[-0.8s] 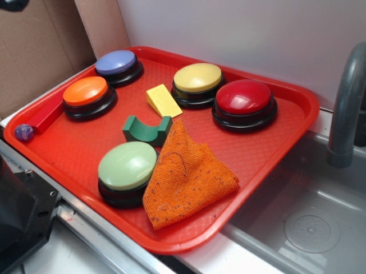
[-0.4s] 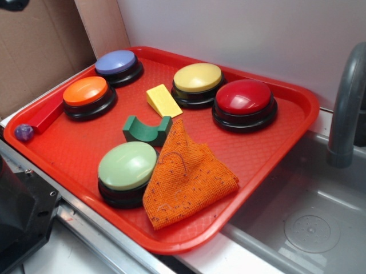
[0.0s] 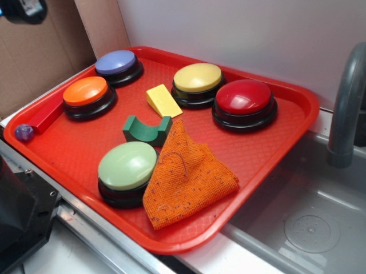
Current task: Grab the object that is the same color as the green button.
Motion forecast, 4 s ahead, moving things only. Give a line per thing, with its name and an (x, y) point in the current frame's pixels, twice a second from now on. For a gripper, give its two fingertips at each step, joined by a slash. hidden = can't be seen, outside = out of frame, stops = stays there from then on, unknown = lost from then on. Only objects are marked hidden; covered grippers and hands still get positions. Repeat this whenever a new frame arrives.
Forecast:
green arch block: (148, 132) (148, 132) (148, 132) (148, 132) (148, 132) (145, 129) (134, 112) (123, 95) (116, 85)
robot's right gripper: outside/(31, 12) (39, 52)/(78, 48) (75, 81)/(116, 72) (102, 106)/(141, 96) (110, 118)/(147, 109) (117, 125)/(145, 120) (125, 124)/(140, 121) (110, 102)/(126, 100) (80, 56)/(96, 54)

